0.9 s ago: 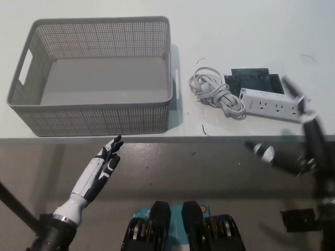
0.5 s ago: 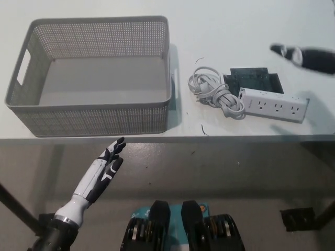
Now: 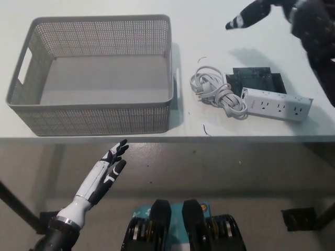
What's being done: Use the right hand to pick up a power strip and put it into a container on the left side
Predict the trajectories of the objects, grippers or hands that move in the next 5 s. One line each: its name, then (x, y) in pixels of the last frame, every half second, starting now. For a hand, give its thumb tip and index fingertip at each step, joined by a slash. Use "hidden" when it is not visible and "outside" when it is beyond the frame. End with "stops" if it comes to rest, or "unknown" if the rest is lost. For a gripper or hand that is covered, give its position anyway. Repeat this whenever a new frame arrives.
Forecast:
white power strip with bundled cord: (248, 98) (248, 98) (248, 98) (248, 98) (243, 98) (238, 98) (239, 92) (243, 86) (273, 61) hidden hidden
left robot hand: (125, 161)/(126, 140) (125, 166)/(128, 143) (126, 169)/(129, 145) (126, 169)/(129, 144) (126, 169)/(129, 143) (126, 168)/(130, 142) (127, 166)/(131, 141) (127, 166)/(131, 140) (128, 162)/(131, 137) (126, 161)/(130, 135) (127, 159)/(130, 132)
right robot hand: (227, 27)/(238, 0) (223, 50)/(213, 9) (227, 69)/(210, 25) (237, 95)/(225, 58) (229, 117)/(221, 78) (218, 122)/(214, 80) (216, 109)/(220, 77) (216, 99)/(228, 75) (249, 76)/(264, 53) outside outside

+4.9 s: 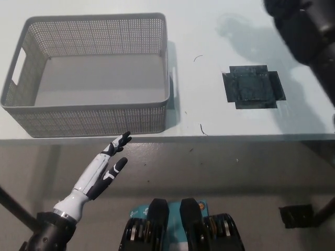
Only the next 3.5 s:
white power strip with bundled cord: hidden hidden (114, 25) (120, 56) (125, 76) stops
left robot hand: (126, 158)/(129, 132) (129, 159)/(133, 133) (132, 159)/(135, 133) (134, 155)/(138, 129) (136, 154)/(140, 128) (137, 155)/(141, 130) (140, 161)/(144, 136) (134, 169)/(142, 135)
right robot hand: outside (102, 0)/(107, 0) (99, 20)/(97, 0) (102, 41)/(92, 0) outside (199, 22)/(230, 0) (216, 135)/(241, 80) (208, 215)/(227, 152)

